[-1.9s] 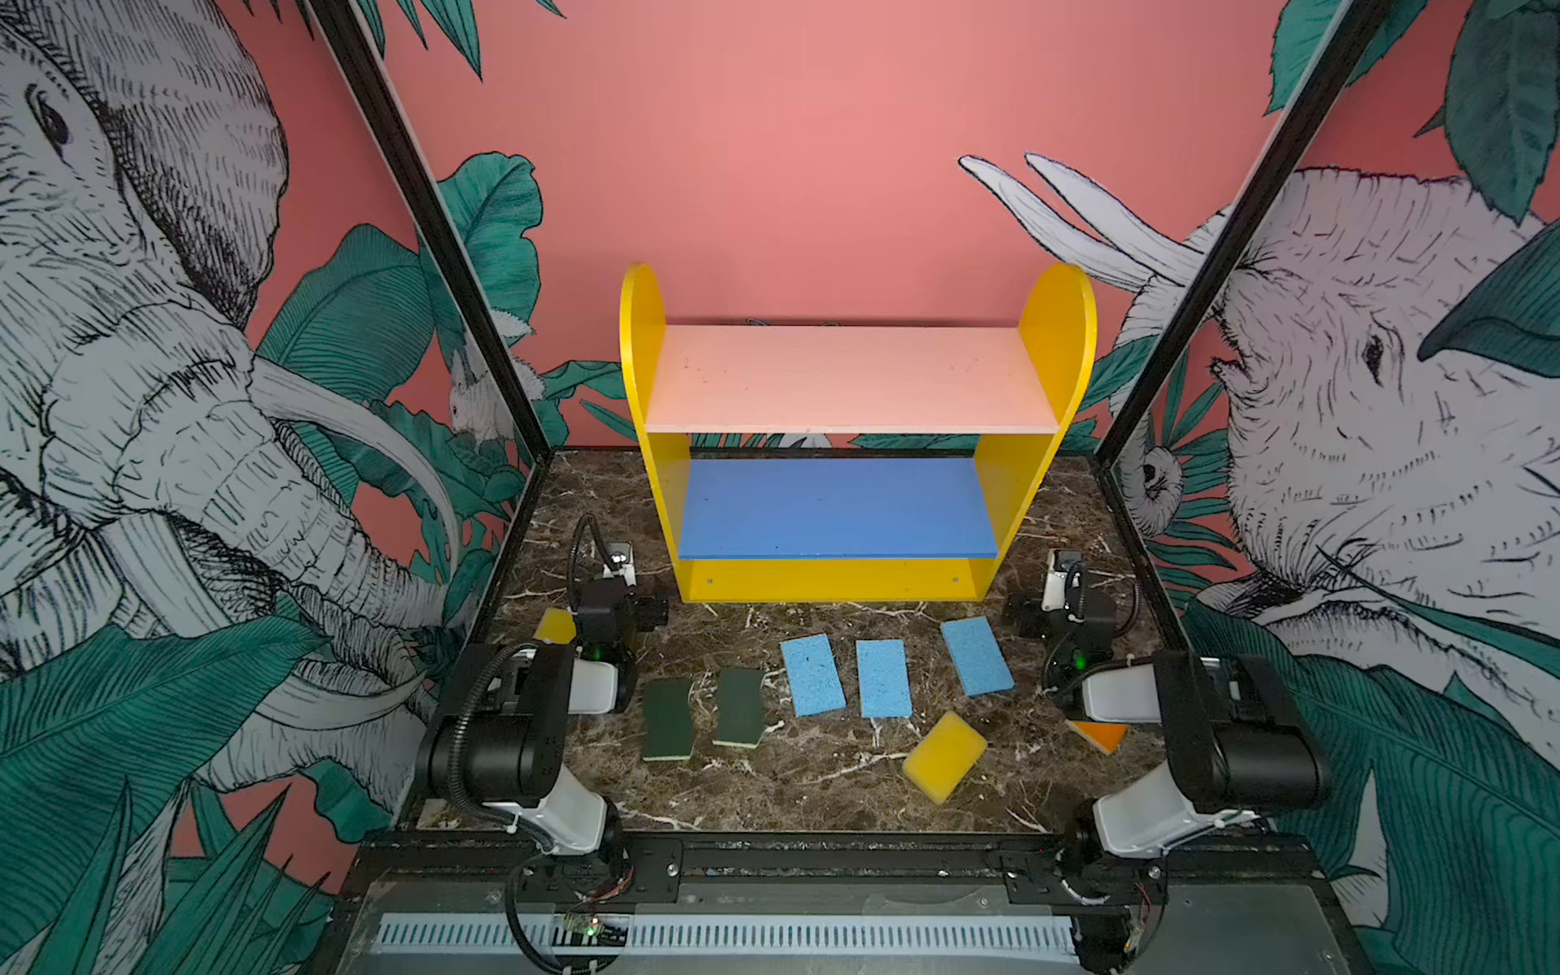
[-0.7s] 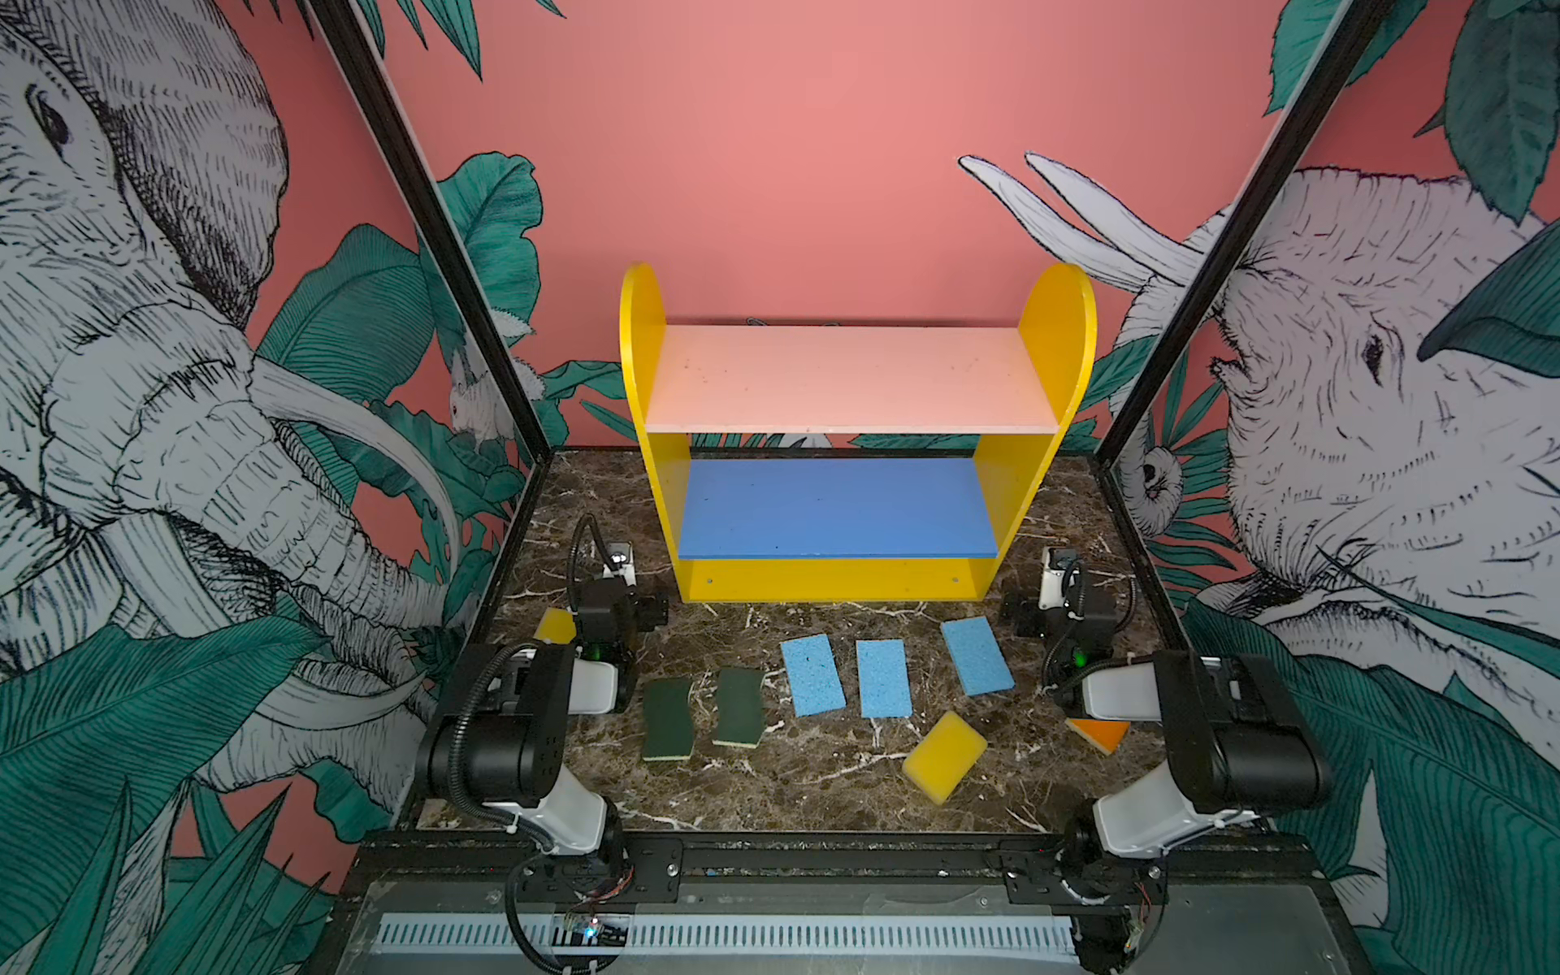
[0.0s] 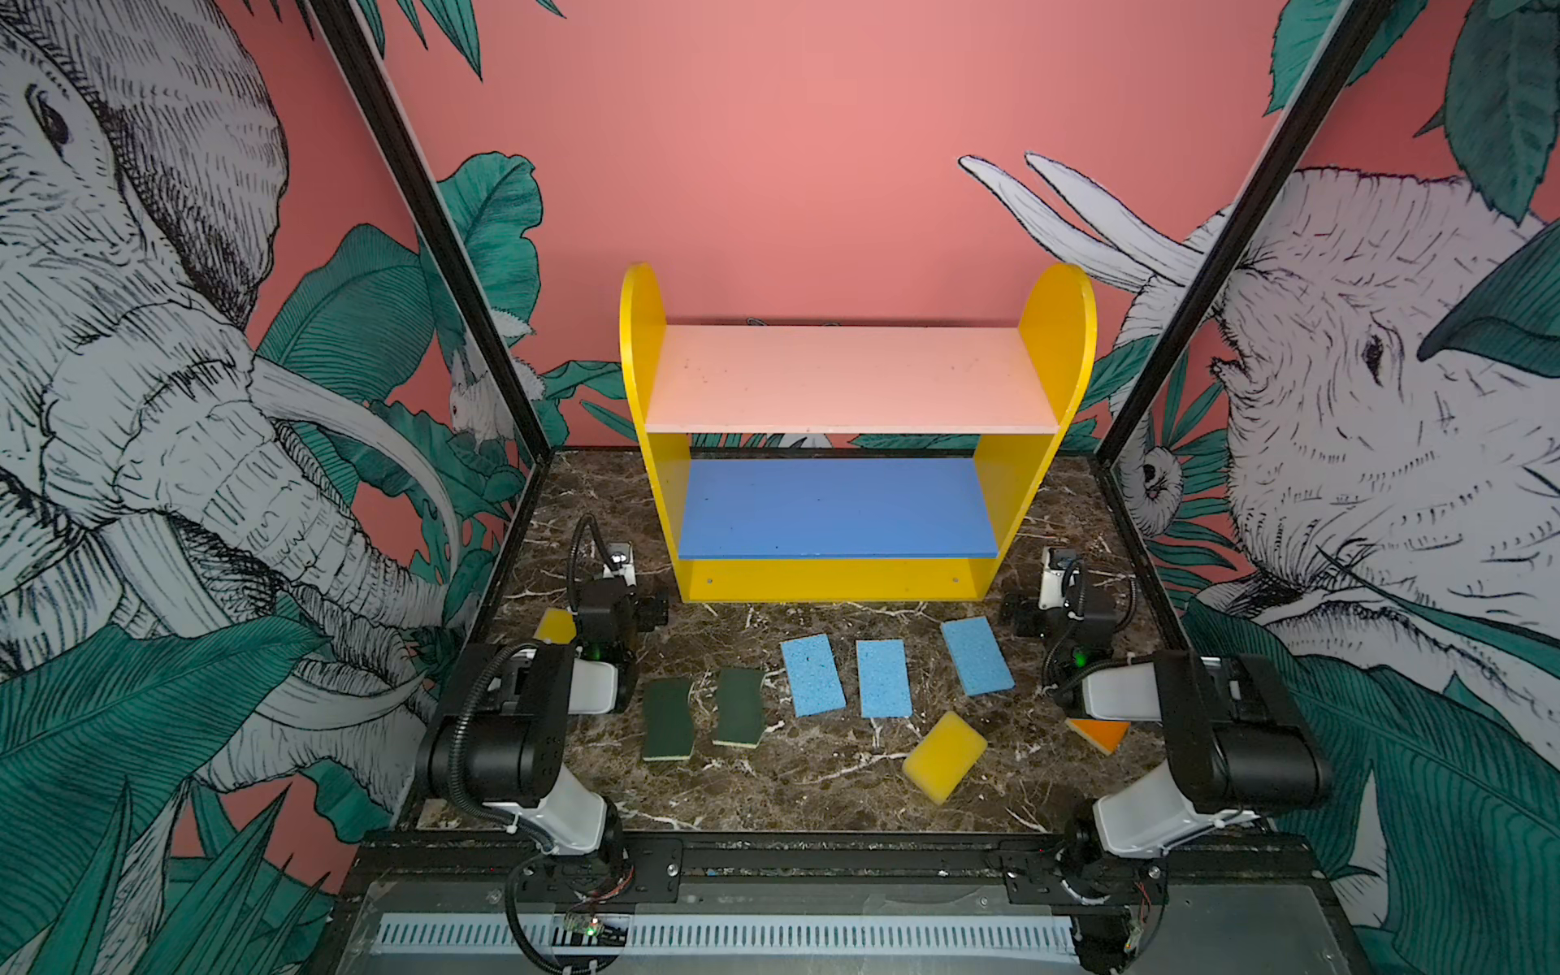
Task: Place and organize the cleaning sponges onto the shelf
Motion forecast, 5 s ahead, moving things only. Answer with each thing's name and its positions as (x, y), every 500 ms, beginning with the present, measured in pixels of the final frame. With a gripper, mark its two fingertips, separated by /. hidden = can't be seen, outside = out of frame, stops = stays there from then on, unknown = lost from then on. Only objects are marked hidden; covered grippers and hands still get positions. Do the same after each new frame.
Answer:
left gripper: (600, 590)/(653, 590) (595, 587)/(651, 587) (569, 572)/(630, 568) (558, 575)/(624, 572) (559, 575)/(624, 572) (562, 584)/(627, 579) (565, 592)/(629, 586) (568, 600)/(631, 592) stops
right gripper: (1024, 597)/(1077, 600) (1024, 595)/(1080, 597) (1006, 579)/(1068, 578) (990, 586)/(1055, 583) (971, 615)/(1032, 605) (965, 629)/(1024, 619) (958, 644)/(1016, 632) (952, 656)/(1008, 644) (950, 658)/(1004, 647) stops

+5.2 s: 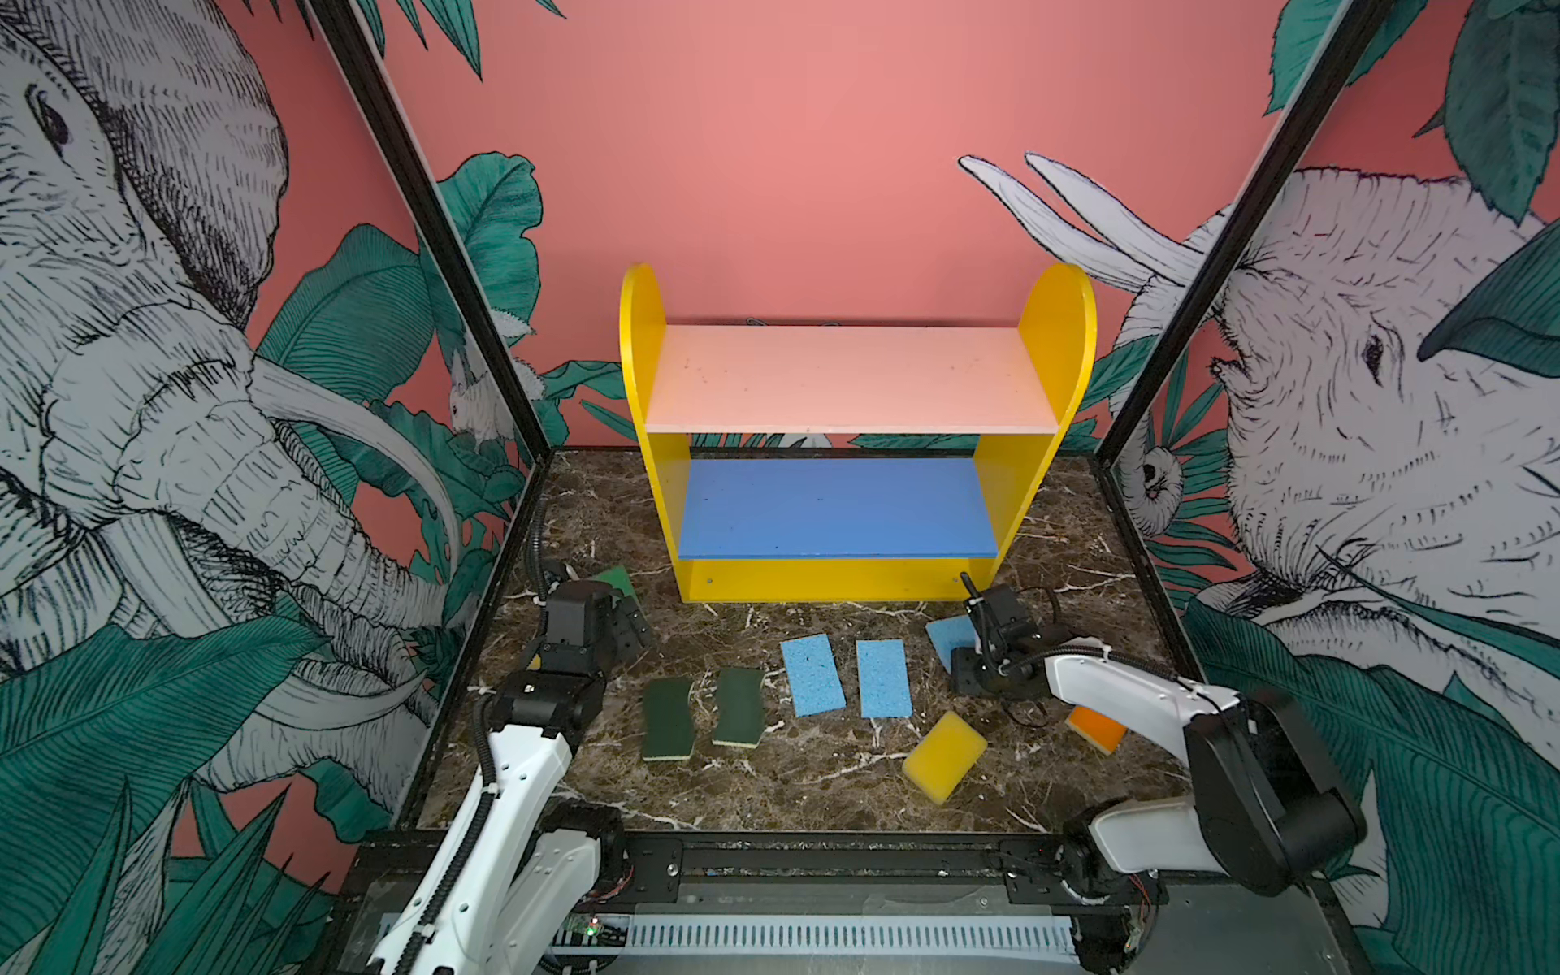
light blue sponge: (960, 648) (963, 635) (956, 610) (938, 566) (912, 509) (893, 454) (906, 380) (950, 338) (979, 325) (988, 329) (989, 342)
left gripper: (561, 607)/(626, 600) (556, 595)/(623, 588) (553, 586)/(621, 581) (551, 582)/(619, 577) (553, 576)/(623, 571) (564, 568)/(637, 564) (568, 559)/(642, 554) (570, 553)/(643, 548) (572, 550)/(644, 546) stops
right gripper: (946, 663)/(992, 648) (948, 653)/(995, 639) (943, 634)/(993, 617) (928, 599)/(980, 579) (902, 550)/(959, 527) (885, 502)/(944, 475) (893, 430)/(956, 404) (932, 381)/(995, 361) (954, 365)/(1018, 351) (958, 365)/(1024, 353) (957, 374)/(1023, 363)

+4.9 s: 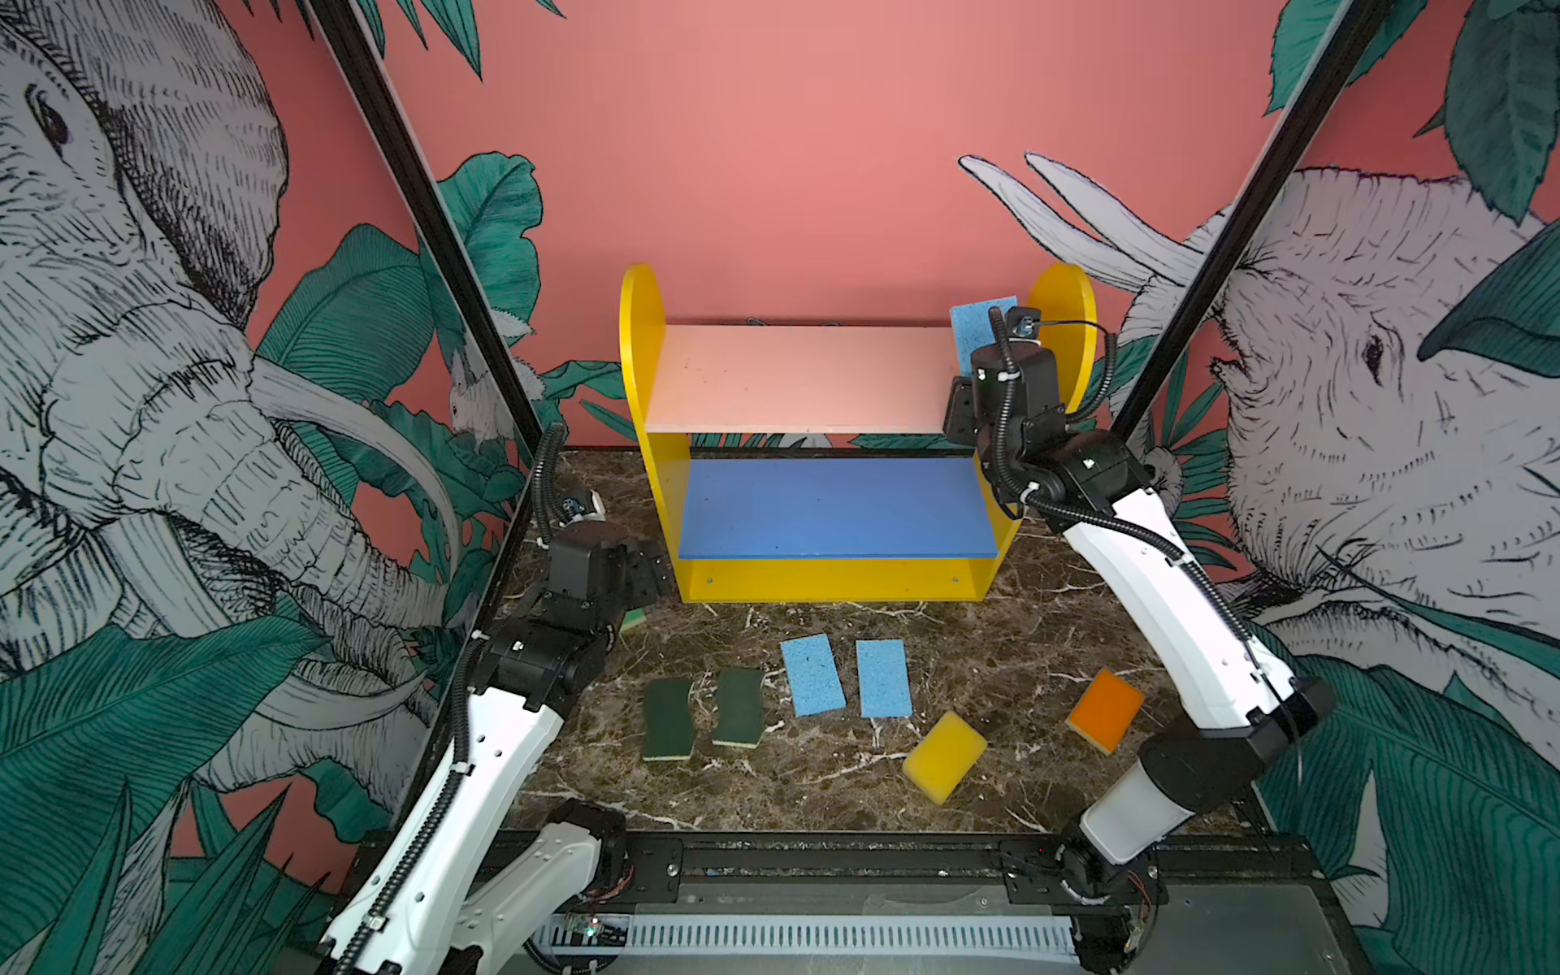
light blue sponge: (990, 339) (987, 356) (985, 368) stops
left gripper: (583, 548)/(653, 546) (583, 548)/(653, 546) (583, 548)/(652, 546) (583, 548)/(652, 546) (585, 548)/(655, 546) (588, 548)/(657, 546) (590, 548)/(658, 546) (624, 576)/(688, 577) (659, 604)/(718, 608) (740, 631)/(790, 651) (779, 646)/(830, 668)
right gripper: (958, 373)/(1024, 361) (955, 380)/(1021, 373) (955, 387)/(1023, 382) (954, 390)/(1025, 385) (952, 389)/(1026, 384) (958, 391)/(1033, 386) (970, 397)/(1043, 392) (942, 484)/(1012, 478) (915, 570)/(981, 563) (921, 601)/(983, 594) (936, 612)/(996, 605)

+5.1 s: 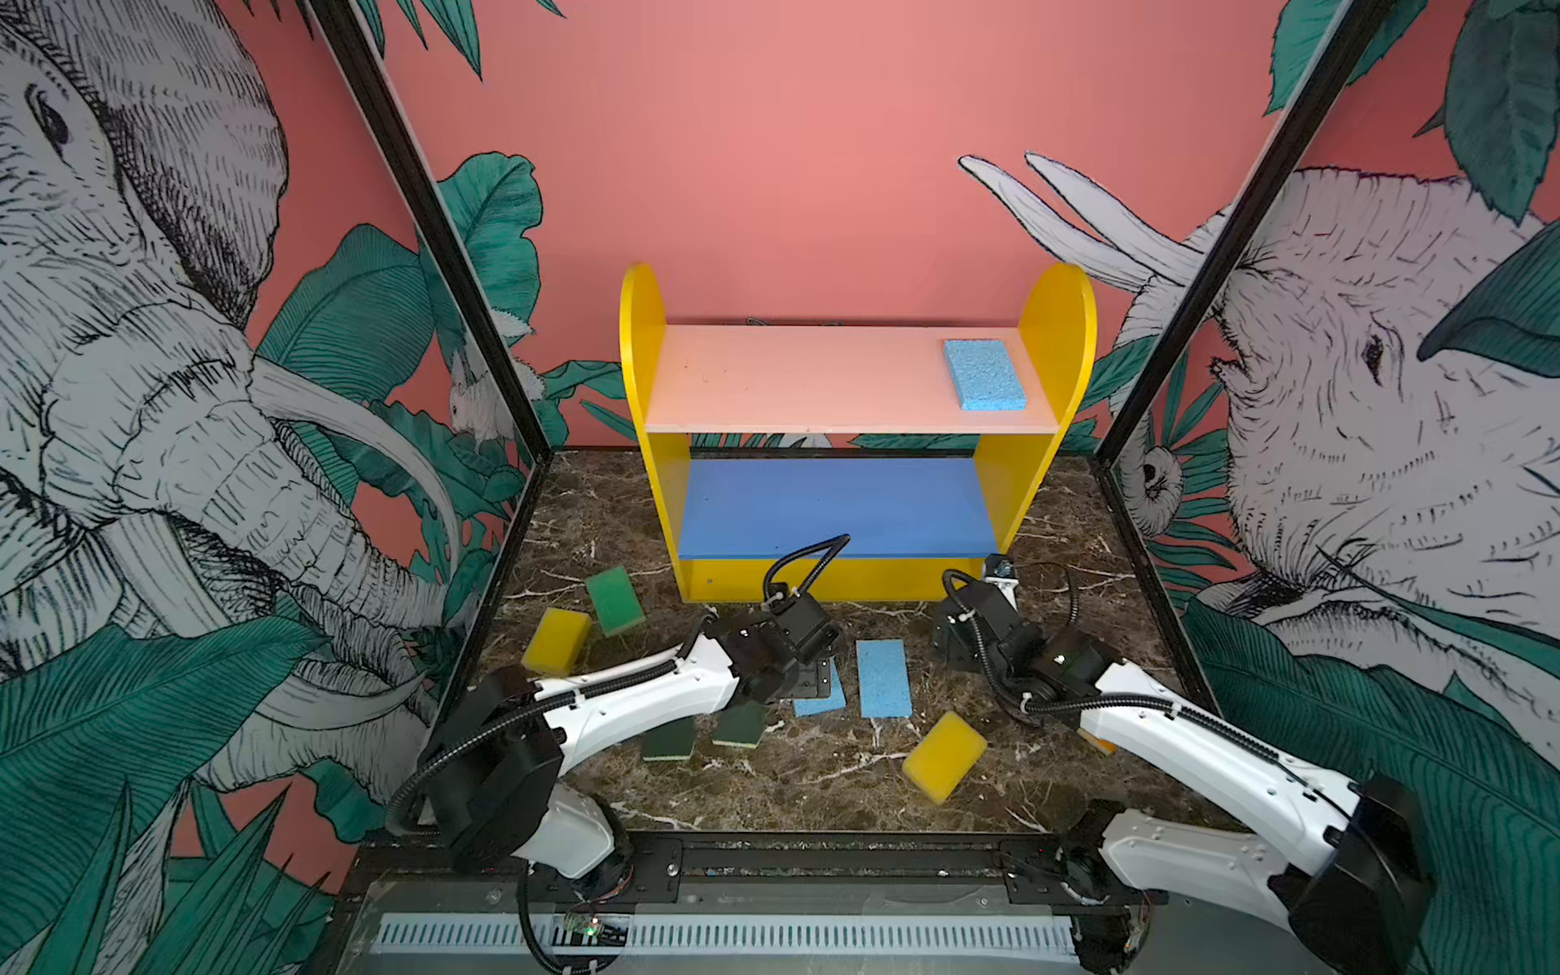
light blue sponge: (812, 675) (812, 675) (812, 675) (811, 675) (809, 673) (807, 673) hidden hidden (797, 544) (765, 470) (721, 346)
left gripper: (785, 648)/(836, 670) (799, 661)/(851, 678) (795, 674)/(851, 688) (793, 678)/(851, 690) (784, 680)/(840, 689) (782, 680)/(836, 687) (772, 654)/(823, 666) (762, 618)/(813, 633) (751, 563)/(802, 583) (721, 497)/(782, 517) (682, 383)/(753, 390)

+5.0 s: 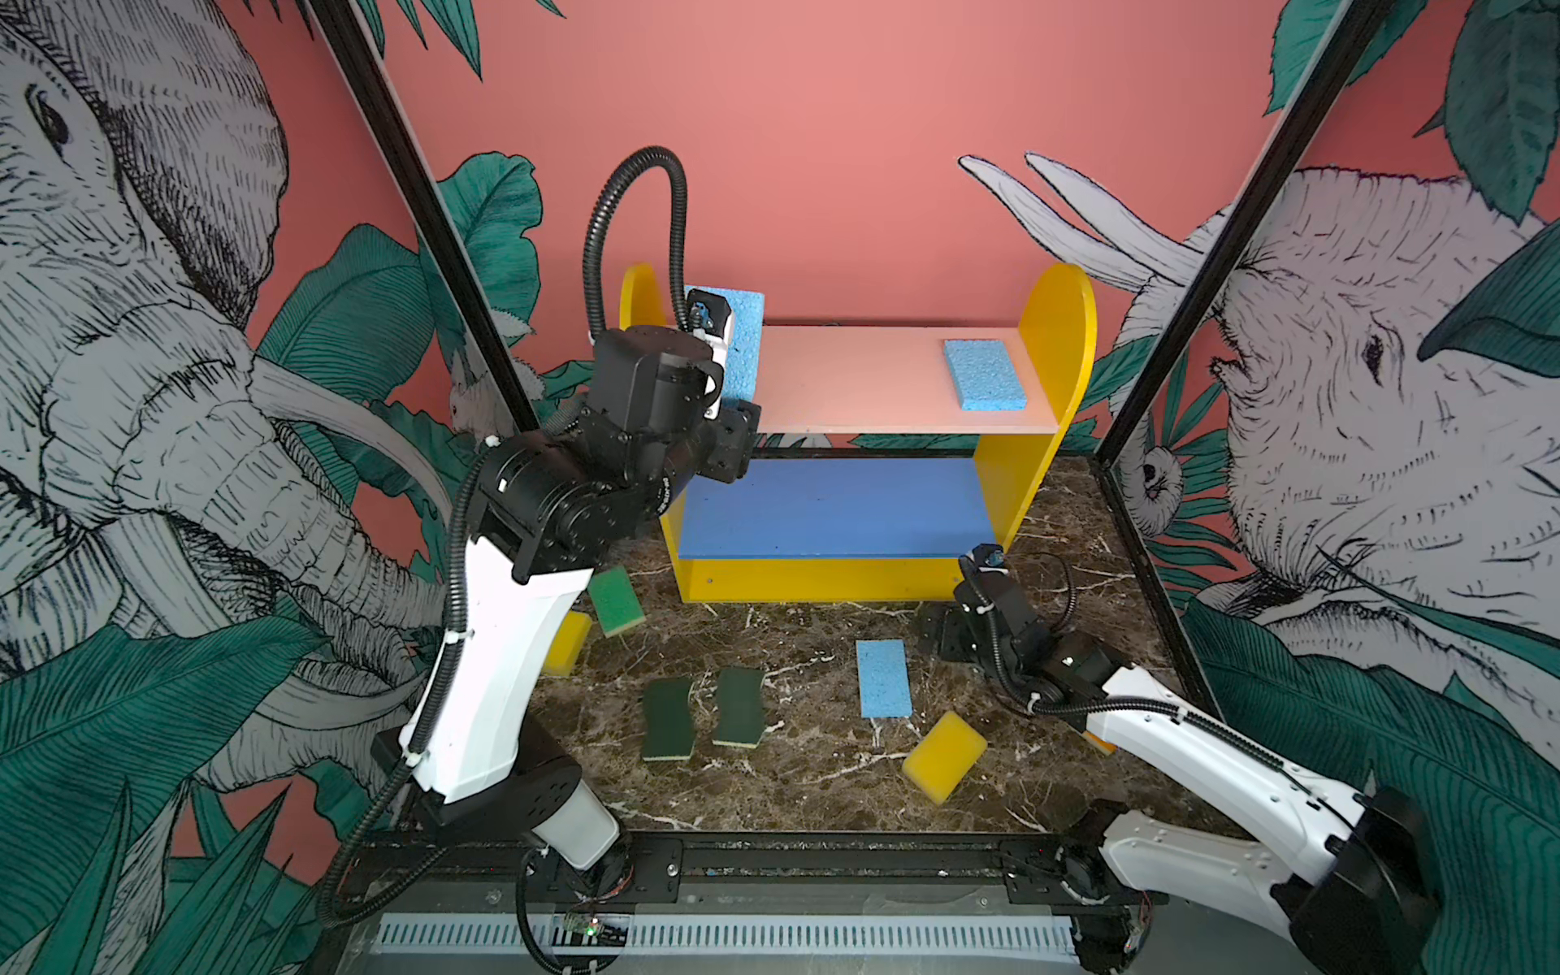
left gripper: (682, 383)/(753, 390) (684, 362)/(752, 366) (688, 358)/(755, 360) (684, 361)/(751, 364) (681, 367)/(748, 370) (675, 377)/(748, 380) (666, 385)/(748, 387) (656, 430)/(737, 435) (660, 484)/(733, 489) (664, 539)/(730, 544) (665, 564)/(731, 569)
right gripper: (938, 607)/(1002, 600) (936, 604)/(999, 597) (933, 602)/(996, 595) (932, 602)/(995, 595) (931, 602)/(994, 595) (931, 602)/(994, 595) (931, 602)/(994, 595) (919, 620)/(981, 610) (900, 645)/(958, 632) (880, 670)/(935, 654) (860, 683)/(918, 669)

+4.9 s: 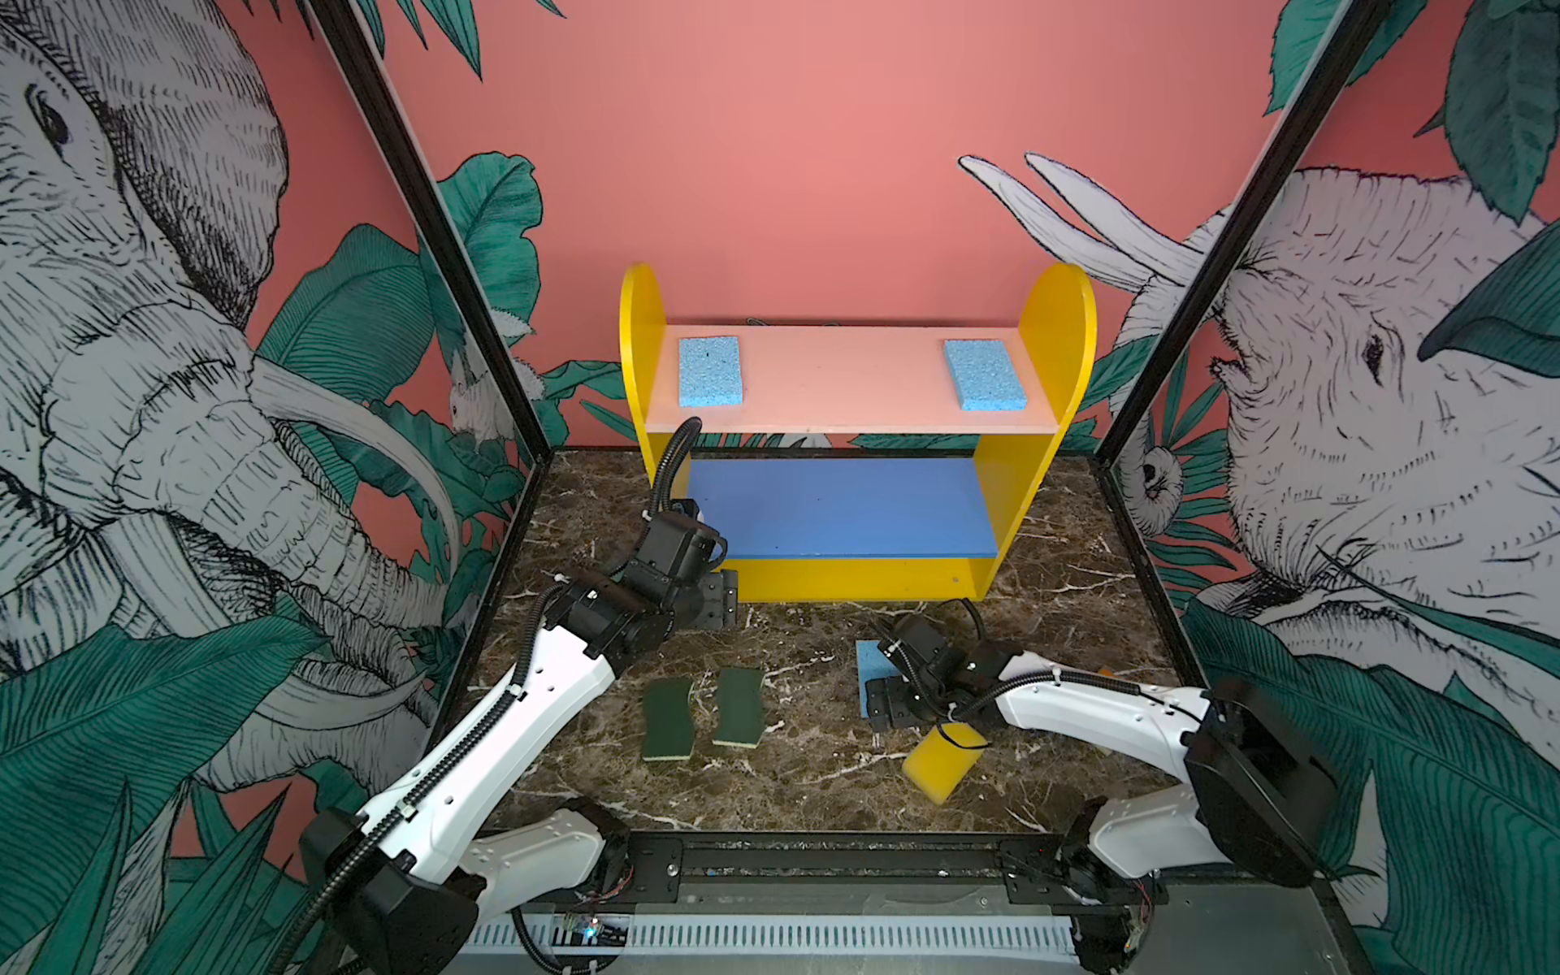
light blue sponge: (882, 678) (882, 678) (882, 678) (882, 678) (880, 670) (890, 641) (880, 603) (865, 542) (846, 473) (846, 413) (846, 353)
left gripper: (665, 563)/(731, 568) (665, 568)/(729, 573) (663, 570)/(726, 575) (661, 570)/(724, 575) (648, 561)/(714, 565) (629, 548)/(700, 553) (612, 540)/(688, 545) (592, 536)/(673, 541) (595, 533)/(677, 538) (622, 529)/(701, 537) (648, 525)/(724, 536)
right gripper: (863, 682)/(919, 668) (851, 685)/(912, 675) (853, 685)/(912, 678) (858, 685)/(909, 680) (858, 685)/(907, 678) (870, 665)/(919, 656) (858, 639)/(915, 626) (841, 587)/(905, 574) (821, 524)/(889, 510) (819, 461)/(887, 450) (817, 398)/(885, 390)

